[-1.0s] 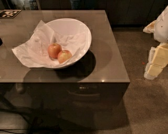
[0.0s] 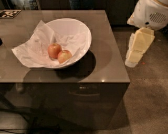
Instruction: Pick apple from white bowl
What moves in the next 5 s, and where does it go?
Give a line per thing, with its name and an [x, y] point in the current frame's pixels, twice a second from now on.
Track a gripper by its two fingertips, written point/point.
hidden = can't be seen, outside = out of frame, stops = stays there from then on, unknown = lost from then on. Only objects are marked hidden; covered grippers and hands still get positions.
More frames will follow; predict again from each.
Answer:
robot gripper: [130, 65]/[133, 36] [106, 54]/[109, 25] [101, 53]/[103, 24] [85, 52]/[88, 26] [75, 51]/[78, 28] [69, 50]/[72, 29] [67, 53]/[71, 33] [66, 55]/[70, 36] [65, 57]/[70, 37] [63, 60]/[68, 41] [62, 62]/[67, 43]

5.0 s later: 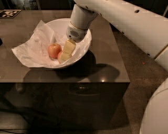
red-yellow apple: [65, 57] [65, 57] [65, 57] [65, 57] [65, 56] [65, 54] [65, 52] [64, 49] [63, 46] [61, 35] [56, 21]
robot gripper: [62, 62]/[67, 43] [61, 63]/[65, 44] [59, 65]/[64, 46] [61, 65]/[65, 48] [63, 64]/[66, 50] [64, 62]/[66, 50] [64, 59]/[66, 48] [63, 56]/[65, 45] [61, 53]/[64, 42] [59, 43]/[62, 31] [54, 29]/[58, 17]

